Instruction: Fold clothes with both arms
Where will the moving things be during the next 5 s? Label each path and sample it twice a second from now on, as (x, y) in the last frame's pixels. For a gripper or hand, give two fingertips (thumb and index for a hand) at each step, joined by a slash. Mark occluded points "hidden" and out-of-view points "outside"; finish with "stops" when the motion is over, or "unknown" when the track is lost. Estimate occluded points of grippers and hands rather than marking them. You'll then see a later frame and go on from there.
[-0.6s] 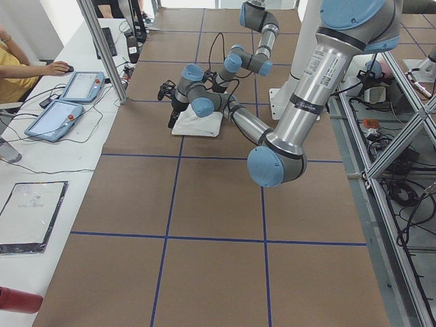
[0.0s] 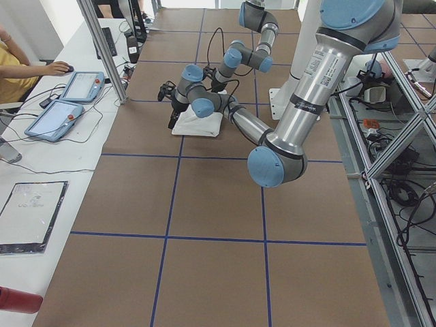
human hand on the right: (65, 72)/(71, 69) (65, 72)/(71, 69) (65, 72)/(71, 69) (65, 72)/(71, 69) (65, 73)/(71, 69) (65, 73)/(71, 69) (65, 73)/(71, 69) (65, 73)/(71, 69) (59, 66)/(64, 64) (44, 49)/(49, 50) (28, 33)/(33, 36)
robot's left gripper: (170, 128)/(175, 115) (168, 129)/(174, 117) (165, 132)/(172, 120) (164, 133)/(171, 120) (163, 133)/(170, 121) (162, 133)/(169, 121) (162, 133)/(169, 121) (163, 134)/(170, 122) (163, 135)/(170, 123) (164, 134)/(170, 122) (168, 132)/(176, 119)
robot's right gripper: (209, 103)/(209, 103) (213, 104)/(213, 94) (211, 103)/(209, 92) (217, 106)/(210, 95) (222, 111)/(214, 101) (222, 112)/(215, 102) (215, 105)/(215, 105) (201, 97)/(200, 96) (189, 97)/(188, 95) (184, 95)/(178, 84) (180, 81)/(174, 70)

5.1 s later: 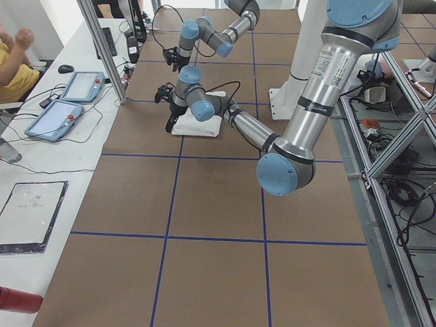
human hand on the right: (27, 31)/(31, 34) (20, 33)/(25, 34) (14, 35)/(18, 35) (11, 39)/(16, 37) (13, 45)/(19, 43) (16, 51)/(22, 49) (18, 51)/(27, 49) (19, 50)/(30, 48) (18, 50)/(28, 46) (17, 49)/(27, 44) (19, 52)/(28, 49)
human hand on the left: outside outside outside (4, 29)/(6, 25) (4, 22)/(4, 16) (3, 15)/(3, 8) (3, 21)/(2, 14) (2, 26)/(1, 19) stops
robot's left gripper: (169, 132)/(177, 120) (165, 147)/(176, 133) (166, 192)/(174, 173) (184, 230)/(190, 207) (193, 228)/(198, 205) (194, 233)/(199, 209) (196, 240)/(200, 216) (196, 244)/(201, 220) (200, 246)/(204, 222) stops
robot's right gripper: (179, 79)/(174, 68) (185, 51)/(182, 42) (201, 32)/(196, 24) (211, 17)/(208, 10) (223, 14)/(221, 8) (223, 10)/(221, 4) (222, 7)/(220, 1) (223, 8)/(221, 1) stops

